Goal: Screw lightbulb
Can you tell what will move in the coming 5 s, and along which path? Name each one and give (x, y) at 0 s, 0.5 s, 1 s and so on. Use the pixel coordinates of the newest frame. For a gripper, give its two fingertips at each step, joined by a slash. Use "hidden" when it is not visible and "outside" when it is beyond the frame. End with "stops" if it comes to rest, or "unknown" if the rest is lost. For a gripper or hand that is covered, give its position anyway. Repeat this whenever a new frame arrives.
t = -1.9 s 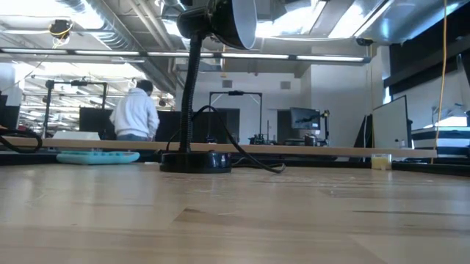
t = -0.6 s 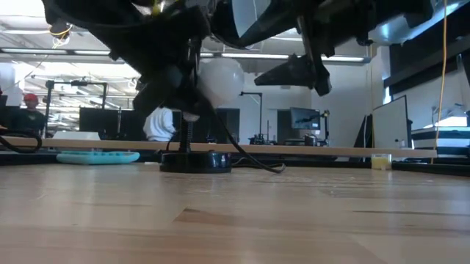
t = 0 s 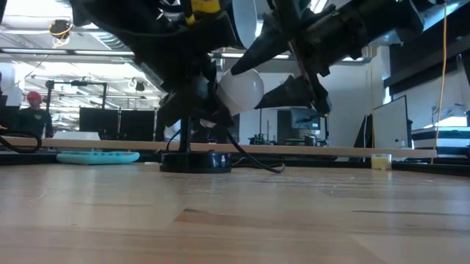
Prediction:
white light bulb: (236, 94) (234, 99) (235, 99) (235, 96) (246, 58) (258, 11) hidden (279, 2) (278, 4) (269, 5) (257, 3)
black gooseneck desk lamp: (206, 84) (206, 84) (206, 84) (206, 84) (206, 84) (206, 84) (206, 84) (206, 84) (206, 84) (199, 83) (191, 82)
robot's left gripper: (229, 111)/(229, 120) (228, 113)/(228, 123) (229, 112)/(230, 122) (225, 114)/(226, 125) (212, 96)/(210, 111) (177, 30)/(172, 15) outside (174, 27)/(176, 3) (204, 37)/(196, 13) (203, 24)/(190, 4) (203, 27)/(186, 6)
robot's right gripper: (233, 71)/(252, 102) (227, 77)/(247, 107) (229, 81)/(247, 107) (233, 84)/(248, 105) (239, 42)/(249, 68) outside outside outside/(290, 3) outside/(292, 5) outside/(277, 3) outside

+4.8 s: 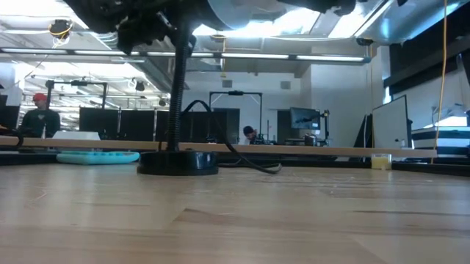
white light bulb: (260, 3) (253, 3) (245, 3) (242, 4) (246, 4) (249, 3) (249, 1) (242, 1) (240, 1) (242, 1) (245, 1)
black gooseneck desk lamp: (190, 82) (191, 82) (192, 82) (195, 81) (201, 81) (205, 81) (204, 80) (199, 81) (197, 81) (199, 81) (203, 81)
robot's left gripper: (199, 25)/(181, 5) (204, 24)/(187, 2) (204, 23)/(187, 0) (206, 21)/outside (213, 16)/outside (217, 9)/outside (216, 3)/outside outside outside outside outside
robot's right gripper: outside (248, 3)/outside (231, 3)/outside (228, 12)/outside (231, 14)/outside (236, 22)/(233, 4) (228, 13)/(231, 5) (224, 7)/(233, 13) (223, 8)/(233, 22) outside/(237, 5) outside/(233, 7)

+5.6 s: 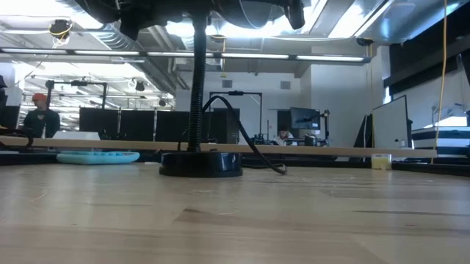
black gooseneck desk lamp: (210, 81) (208, 82) (203, 83) (193, 82) (184, 81) (157, 75) (145, 73) (136, 73) (140, 73) stops
robot's right gripper: outside/(234, 8) outside/(261, 5) outside/(275, 8) outside/(291, 4) outside outside outside outside outside outside outside

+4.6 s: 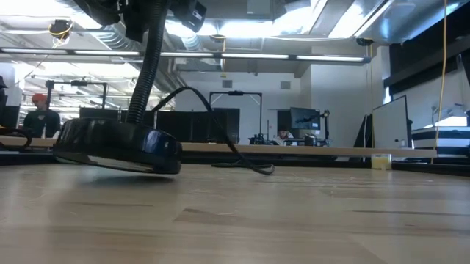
black gooseneck desk lamp: (144, 72) (142, 72) (140, 72) (137, 73) (133, 74) (136, 75) (141, 75) (147, 76) (153, 76) (158, 77) (165, 77)

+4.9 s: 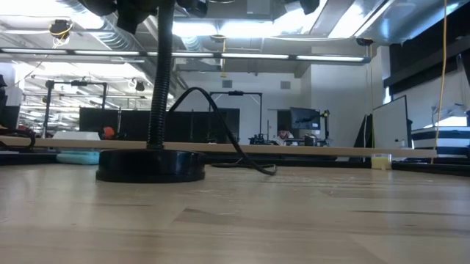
black gooseneck desk lamp: (163, 77) (170, 77) (173, 78) stops
robot's left gripper: outside outside outside outside outside outside outside outside (155, 24)/outside outside outside
robot's right gripper: outside outside outside/(230, 0) outside/(235, 6) outside/(232, 12) outside/(231, 10) outside outside outside outside outside

